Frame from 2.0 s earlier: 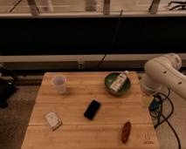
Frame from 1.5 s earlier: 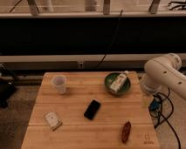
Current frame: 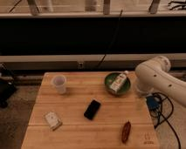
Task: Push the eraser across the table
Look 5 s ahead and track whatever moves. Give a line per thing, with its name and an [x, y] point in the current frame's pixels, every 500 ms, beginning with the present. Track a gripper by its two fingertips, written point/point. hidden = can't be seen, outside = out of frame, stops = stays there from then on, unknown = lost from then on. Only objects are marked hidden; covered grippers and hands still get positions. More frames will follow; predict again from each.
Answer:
robot's right gripper: [138, 110]/[133, 89] [131, 112]/[125, 92] [123, 116]/[117, 96] [118, 117]/[112, 98] [116, 118]/[110, 98] [113, 114]/[110, 104] [108, 110]/[108, 108] [100, 110]/[100, 109] [93, 112]/[93, 111] [91, 112]/[90, 111] [91, 112]/[90, 111]

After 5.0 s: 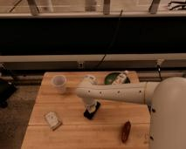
black eraser: [92, 110] [92, 109] [93, 109] [93, 109] [93, 108] [93, 108] [93, 108] [93, 107] stops
robot's right gripper: [91, 112]/[90, 111] [91, 112]/[91, 111] [92, 111]/[91, 110] [92, 111]/[91, 110] [92, 110]/[91, 109] [92, 110]/[91, 108] [92, 109]/[91, 108] [91, 109]/[91, 108] [91, 108]/[90, 107] stops

